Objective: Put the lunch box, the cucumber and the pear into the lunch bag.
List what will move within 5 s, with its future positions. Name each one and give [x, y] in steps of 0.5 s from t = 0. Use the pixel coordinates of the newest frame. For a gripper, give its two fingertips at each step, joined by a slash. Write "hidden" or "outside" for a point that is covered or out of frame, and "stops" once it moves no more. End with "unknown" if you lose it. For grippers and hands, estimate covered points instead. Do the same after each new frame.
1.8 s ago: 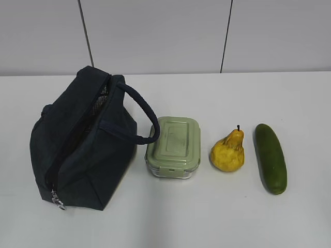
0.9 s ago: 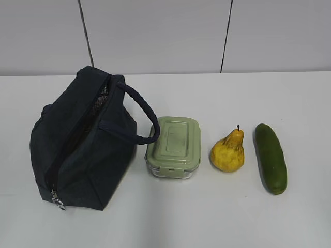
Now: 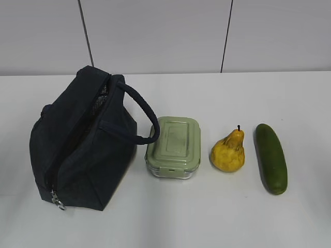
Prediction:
green cucumber: [271, 159] [271, 159] [271, 159] [271, 159] [272, 151] [272, 134] [272, 118] [197, 70] [124, 32] [98, 57] [90, 92]
robot's left gripper: outside [36, 65]/[48, 65] [26, 65]/[35, 62] [34, 89]/[43, 89] [34, 87]/[43, 87] [31, 96]/[41, 97] [34, 120]/[46, 121] [54, 133]/[55, 133] [56, 128]/[57, 128] [57, 127]/[57, 127] [57, 126]/[57, 126]
robot's right gripper: outside [325, 106]/outside [277, 119]/[298, 122] [263, 122]/[283, 124] [258, 134]/[277, 136] [255, 138]/[269, 140] [255, 101]/[269, 102] [217, 70]/[231, 71] outside [59, 27]/[73, 24] [62, 50]/[81, 44]

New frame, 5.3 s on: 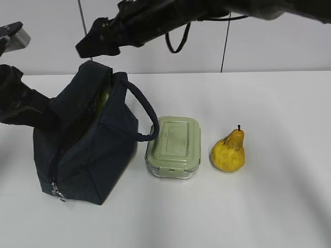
yellow pear: [228, 152] [228, 152] [228, 152] [228, 152] [228, 152] [226, 145] [204, 91] [109, 84] [92, 102] hidden hidden
robot's right gripper: [85, 49]/[105, 42] [199, 69]/[221, 63] [215, 111]/[237, 105] [221, 131]/[241, 125] [223, 142]/[242, 136] [229, 145]/[236, 142] [209, 63]/[215, 62] [98, 54]/[105, 52] [110, 102]/[116, 99] [110, 84]/[131, 77] [199, 110]/[216, 118]

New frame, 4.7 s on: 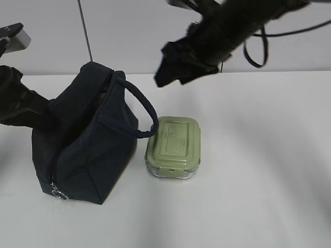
navy lunch bag: [86, 135] [86, 135] [86, 135] [86, 135] [86, 135] [86, 135] [86, 135] [86, 141] [89, 145] [93, 146] [93, 146]
green-lidded lunch box: [173, 147] [173, 147] [173, 147] [173, 147] [173, 147] [187, 118] [134, 52] [92, 60] [112, 101] [136, 132] [124, 150]
robot's right gripper: [160, 82]/[179, 81] [198, 125]/[213, 136] [191, 139]/[204, 151] [184, 135]/[197, 146] [183, 145]/[193, 154] [200, 121]/[208, 129] [155, 38]/[165, 48] [98, 61]/[114, 62] [133, 105]/[147, 100] [144, 131]/[156, 123] [135, 141]/[147, 134]

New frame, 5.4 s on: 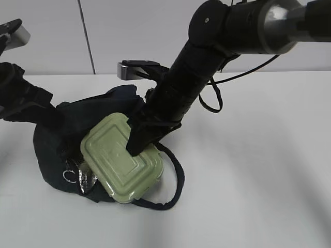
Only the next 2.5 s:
navy lunch bag: [93, 145] [93, 131] [91, 132] stops
green-lidded lunch box: [122, 158] [103, 105] [92, 121] [91, 124] stops
robot's right gripper: [132, 147]/[144, 142] [110, 97]/[124, 94] [97, 117]/[111, 115] [95, 83]/[119, 76] [115, 88]/[141, 82] [121, 112]/[141, 106]

